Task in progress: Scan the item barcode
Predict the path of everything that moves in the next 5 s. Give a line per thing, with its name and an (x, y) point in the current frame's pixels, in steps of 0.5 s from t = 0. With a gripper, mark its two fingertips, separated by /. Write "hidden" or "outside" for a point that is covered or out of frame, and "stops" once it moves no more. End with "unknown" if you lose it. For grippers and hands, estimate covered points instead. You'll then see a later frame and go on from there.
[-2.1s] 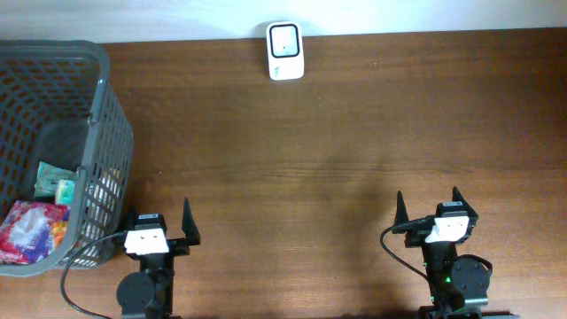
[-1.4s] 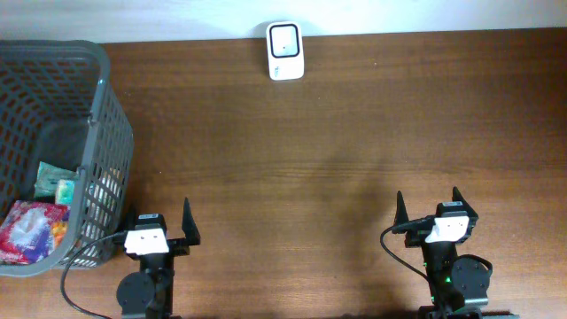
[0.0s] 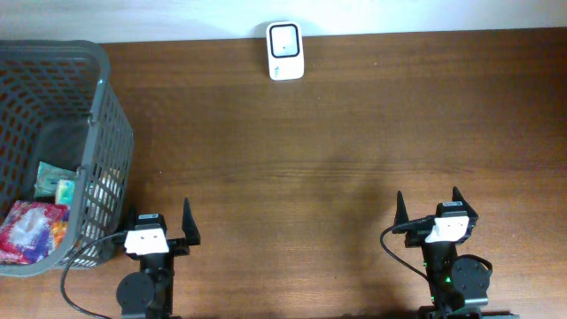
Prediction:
small teal tissue pack: (66, 192) (66, 192) hidden hidden (66, 192) (66, 192) (49, 157) (29, 113) (8, 68) (248, 71) (305, 134)
left gripper: (130, 200)/(187, 198) (130, 200)/(187, 198) (121, 129)/(185, 138) (113, 57)/(184, 78) (20, 71)/(46, 108) (62, 147)/(61, 175) (51, 131)/(48, 159) (26, 92)/(28, 122) (2, 53)/(9, 86) (243, 57)/(248, 83) (251, 112)/(270, 121)

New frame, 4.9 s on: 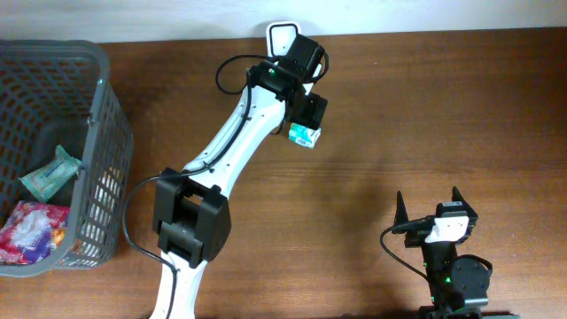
mint green wipes pouch: (51, 175) (51, 175) (51, 175) hidden (38, 130) (55, 174) hidden hidden hidden hidden (72, 124)
left gripper: (296, 126)/(317, 129) (69, 58)/(83, 89) (74, 133)/(71, 161) (63, 128)/(56, 158) (39, 85)/(30, 116) (76, 47)/(94, 86) (81, 86)/(89, 121) (76, 126)/(66, 155) (72, 133)/(58, 158) (70, 153)/(59, 180) (77, 110)/(69, 141)

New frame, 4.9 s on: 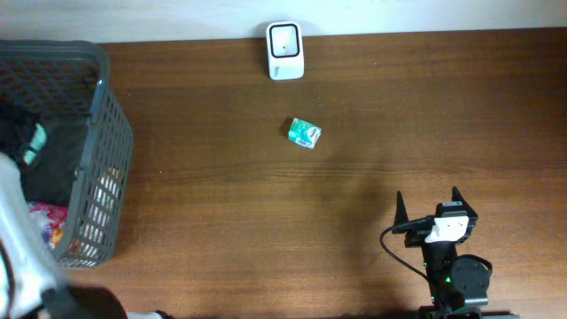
small teal tissue pack: (305, 133) (305, 133) (325, 140) stops
mint green wipes pouch: (33, 144) (229, 47) (278, 127) stops
red and purple soft package: (32, 232) (32, 232) (32, 232) (32, 232) (28, 201) (25, 170) (234, 83) (259, 151) (263, 159) stops
left gripper: (39, 126)/(27, 158) (229, 49)/(237, 73) (282, 124)/(299, 136) (48, 90)/(64, 113) (40, 119)/(41, 143) (32, 147)/(18, 172) (234, 82)/(230, 106) (266, 117)/(264, 138) (195, 58)/(197, 94) (99, 100)/(94, 133) (70, 144)/(64, 173)

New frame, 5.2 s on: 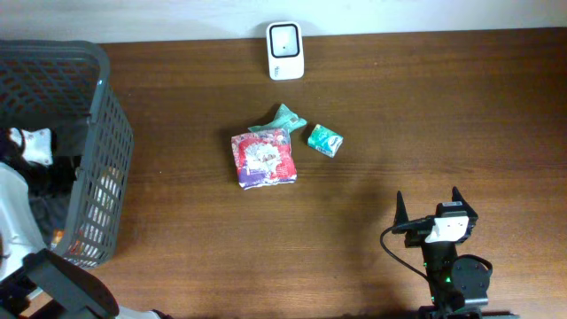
white tube with gold cap: (97, 206) (78, 197) (112, 127) (244, 99) (302, 137) (309, 143) stops
small orange pack: (65, 242) hidden (43, 245) (43, 245) (43, 245) (43, 245) (43, 245) hidden hidden hidden (78, 127)
left gripper: (76, 161)/(71, 190) (71, 184)/(66, 216) (107, 97)/(103, 124) (242, 83)/(244, 97) (249, 104)/(265, 109) (134, 48)/(149, 70) (78, 144)/(76, 164) (66, 194)/(57, 212) (60, 204)/(50, 222) (36, 162)/(29, 185) (72, 114)/(74, 136)

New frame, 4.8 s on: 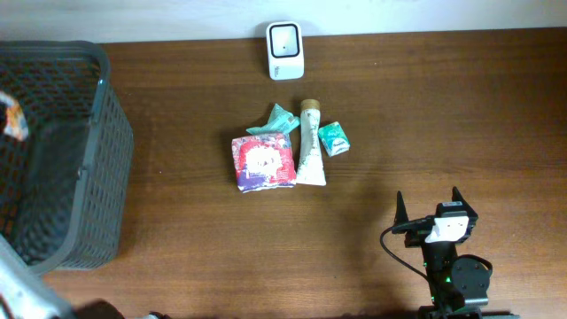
red and purple soft package: (264, 162) (264, 162) (264, 162) (264, 162) (264, 162) (264, 162) (264, 162) (264, 162) (264, 162) (281, 155) (364, 120)
small orange pack: (12, 117) (177, 141) (342, 165) (345, 168) stops
left gripper: (5, 103)/(4, 129) (171, 131)/(180, 147) (337, 159)/(356, 165) (298, 80)/(297, 112) (232, 50)/(237, 87) (204, 41)/(209, 76) stops
right gripper: (400, 191)/(455, 187) (400, 191)/(455, 187) (400, 191)/(455, 187) (400, 191)/(455, 187) (400, 191)/(455, 187) (371, 205)/(421, 182) (379, 241)/(451, 200) (331, 149)/(335, 103) (290, 150)/(288, 125) (288, 148)/(290, 133) (363, 121)/(378, 118)

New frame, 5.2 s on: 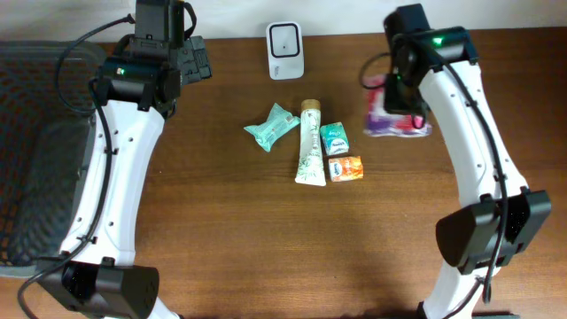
red and purple soft package: (397, 106) (426, 131) (455, 155) (448, 161) (412, 151) (422, 154) (443, 159) (425, 149) (411, 145) (399, 147) (399, 147)
right gripper: (393, 110)/(413, 112) (405, 128)/(426, 131) (417, 147)/(439, 150) (416, 153)/(438, 157) (404, 150)/(412, 148) (441, 158)/(424, 144) (470, 175)/(446, 151) (470, 154)/(448, 133) (461, 145)/(441, 127) (432, 156)/(417, 141) (446, 147)/(423, 129)

